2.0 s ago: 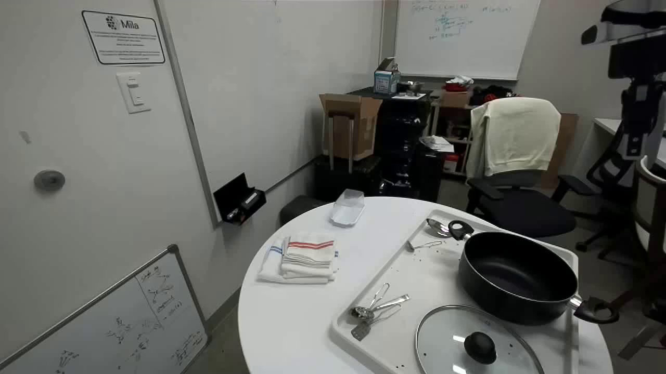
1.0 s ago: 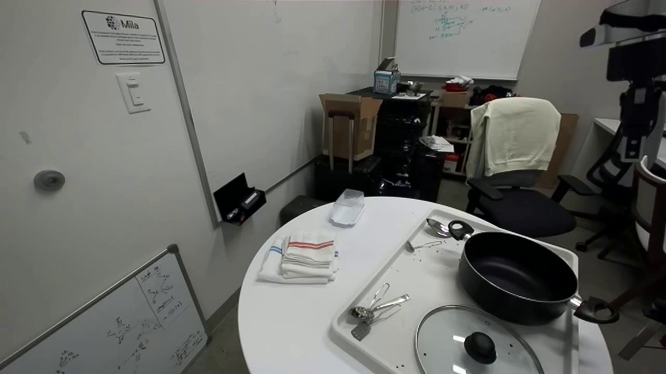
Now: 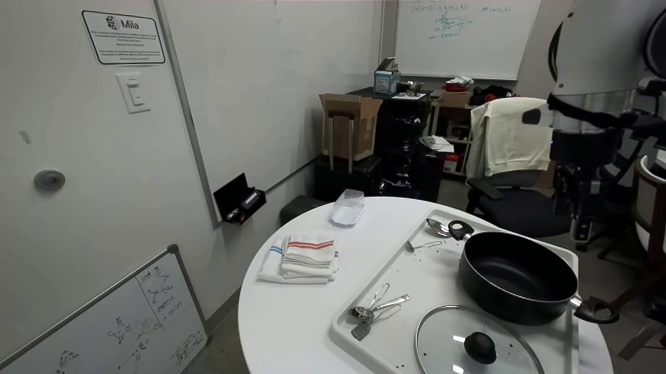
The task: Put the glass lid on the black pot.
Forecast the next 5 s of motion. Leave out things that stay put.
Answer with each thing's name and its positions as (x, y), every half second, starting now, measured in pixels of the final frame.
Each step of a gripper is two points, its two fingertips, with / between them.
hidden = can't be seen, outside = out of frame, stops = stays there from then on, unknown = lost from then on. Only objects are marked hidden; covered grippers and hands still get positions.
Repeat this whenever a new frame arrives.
gripper: (559, 215)/(575, 239) (532, 263)/(552, 294) (506, 292)/(528, 329) (487, 307)/(510, 347) (478, 315)/(500, 355) (470, 320)/(492, 360) (468, 321)/(489, 362) (468, 321)/(489, 362) (470, 322)/(491, 362) (474, 332)/(487, 358) (475, 335)/(486, 356)

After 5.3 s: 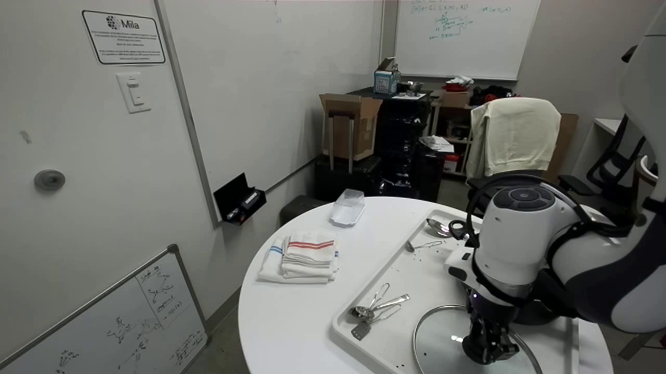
glass lid with black knob: (478, 354) (469, 349) (457, 345) (459, 326) (461, 307) (466, 289) (479, 272) (492, 256) (509, 251) (520, 252) (525, 256)
gripper: (473, 336)/(485, 358) (465, 330)/(476, 352) (453, 323)/(464, 345) (453, 304)/(464, 325) (456, 283)/(466, 303) (460, 264)/(469, 282) (468, 249)/(476, 265) (486, 233)/(495, 246) (506, 232)/(516, 244) (516, 231)/(525, 243) (525, 238)/(534, 250)

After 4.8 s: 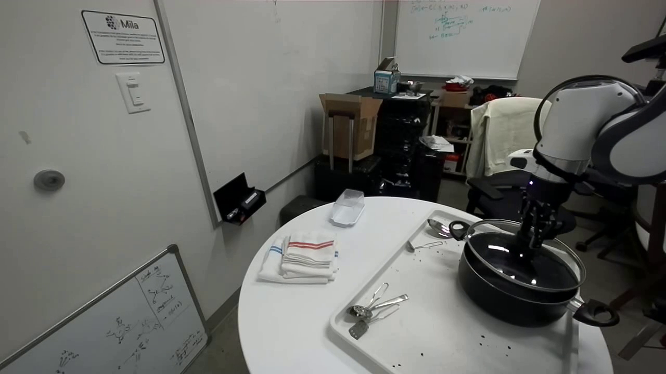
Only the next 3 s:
gripper: (522, 234)/(531, 247) (522, 241)/(532, 254) (521, 245)/(530, 258) stops

